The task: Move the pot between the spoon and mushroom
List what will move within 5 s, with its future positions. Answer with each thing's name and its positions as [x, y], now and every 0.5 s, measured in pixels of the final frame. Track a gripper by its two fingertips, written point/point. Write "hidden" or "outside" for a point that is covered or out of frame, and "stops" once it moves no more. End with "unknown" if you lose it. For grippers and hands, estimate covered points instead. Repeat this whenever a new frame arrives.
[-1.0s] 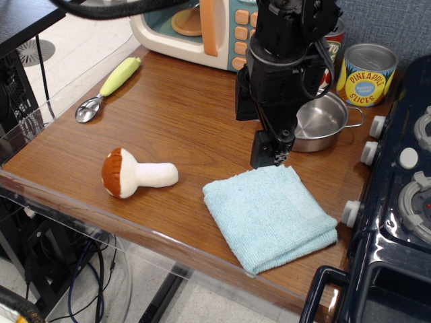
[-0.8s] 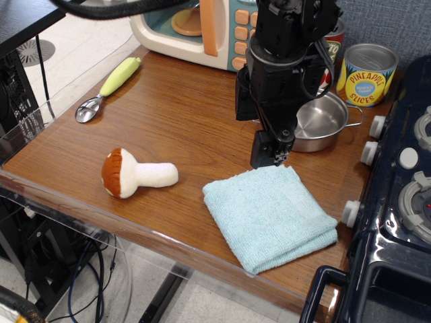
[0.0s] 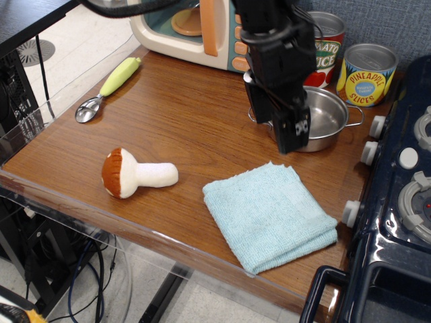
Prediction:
small steel pot: [306, 120] [306, 120] [306, 120] [306, 120] [303, 117] [296, 114] [281, 102] [201, 85] [116, 77] [109, 105] [113, 118]
black robot gripper: [261, 122]/[288, 151] [284, 117]/[310, 146] [302, 119]/[325, 149] [311, 133]/[330, 157] [310, 136]/[319, 152] [303, 129]/[311, 142] [292, 118]/[300, 133] [219, 101]/[228, 115] [143, 90]/[152, 103] [132, 116]/[141, 129] [134, 128]/[145, 140]

